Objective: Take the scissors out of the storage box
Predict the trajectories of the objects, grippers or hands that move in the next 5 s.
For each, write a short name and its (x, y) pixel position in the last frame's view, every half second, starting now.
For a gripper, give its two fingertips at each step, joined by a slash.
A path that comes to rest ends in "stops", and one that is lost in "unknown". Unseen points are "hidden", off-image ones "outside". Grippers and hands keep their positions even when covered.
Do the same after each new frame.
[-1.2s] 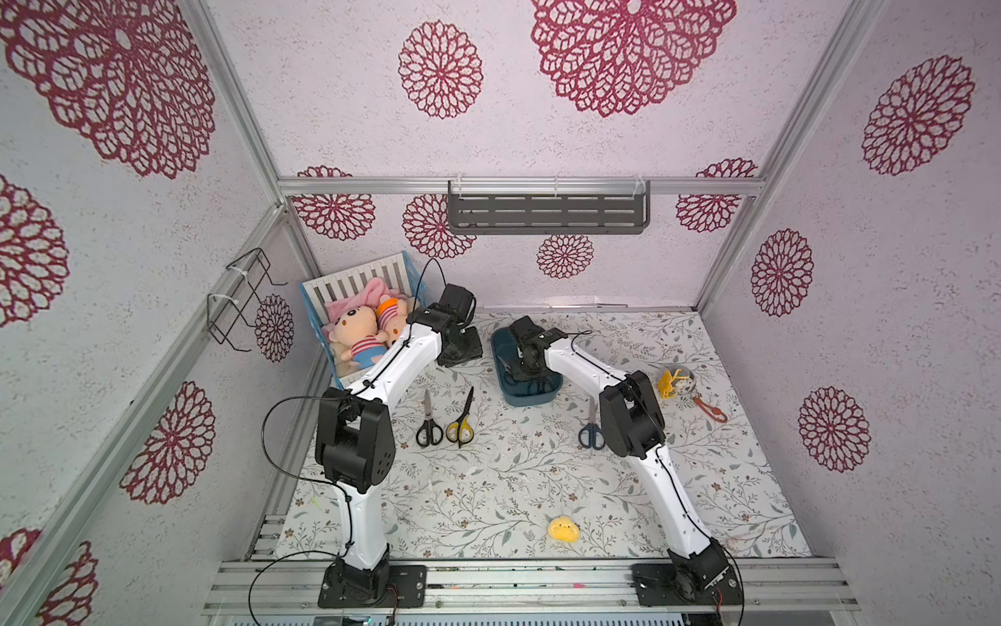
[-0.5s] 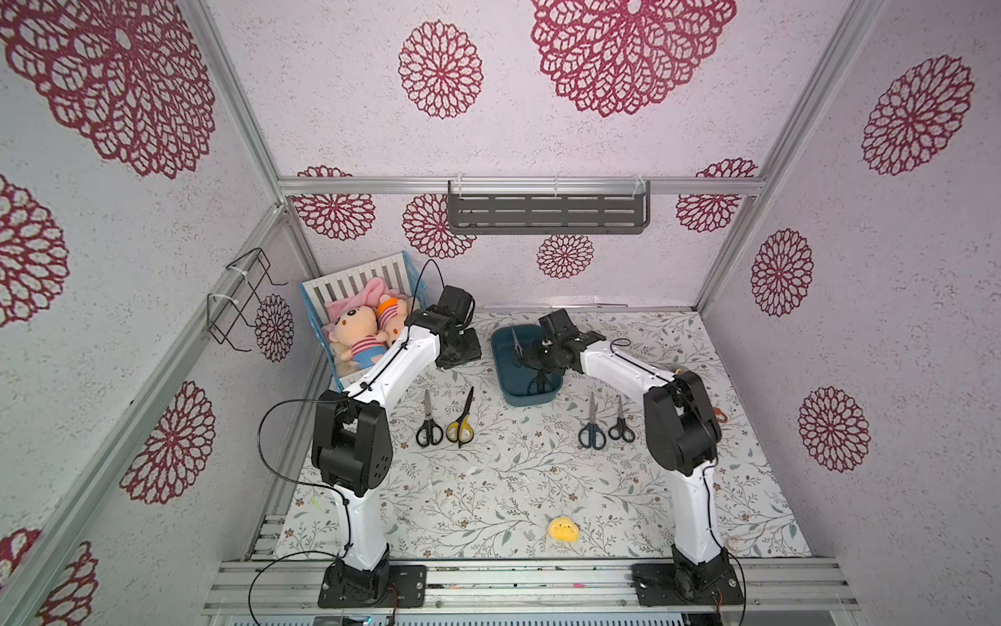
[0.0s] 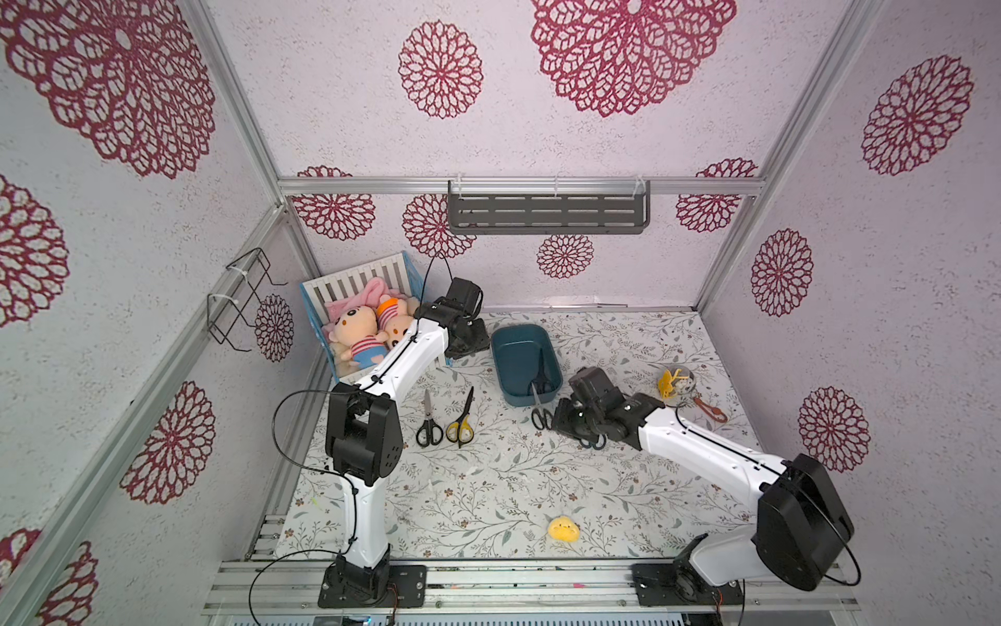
small black scissors: (540, 410) (551, 444) (550, 432) stops
robot's left gripper: (470, 349)/(485, 344) (479, 340)/(493, 335) (478, 346)/(493, 342) (477, 349)/(491, 344) (477, 345)/(492, 340) (523, 353)/(538, 351) (525, 377)/(538, 376) (524, 385)/(533, 385) (528, 382)/(528, 382) (514, 357)/(514, 357) (495, 427)/(495, 427)
robot's right gripper: (553, 423)/(554, 424) (562, 461)/(563, 461) (559, 441)/(560, 441) (559, 440)/(560, 440) (557, 432)/(567, 437) (562, 373)/(589, 385) (563, 366)/(597, 382) (561, 363)/(595, 379) (557, 354)/(590, 370) stops

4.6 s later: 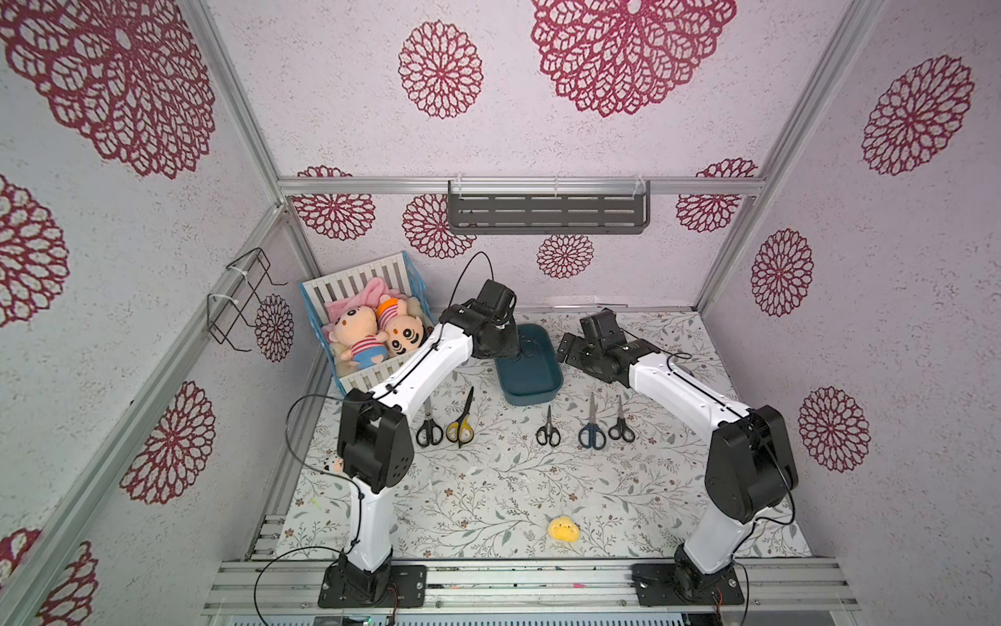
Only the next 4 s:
robot's left gripper: (508, 350)/(508, 350) (491, 449)/(491, 449) (500, 437)/(500, 437) (499, 438)/(499, 438) (494, 434)/(498, 435) (488, 413)/(506, 416) (416, 354)/(455, 348) (356, 376)/(396, 368) (347, 394)/(386, 385)
robot's right gripper: (560, 350)/(594, 364) (556, 352)/(589, 366) (558, 353)/(592, 366) (561, 357)/(594, 370) (559, 361)/(592, 375) (563, 369)/(597, 381) (604, 346)/(641, 356) (637, 386)/(676, 394) (639, 387)/(679, 392)

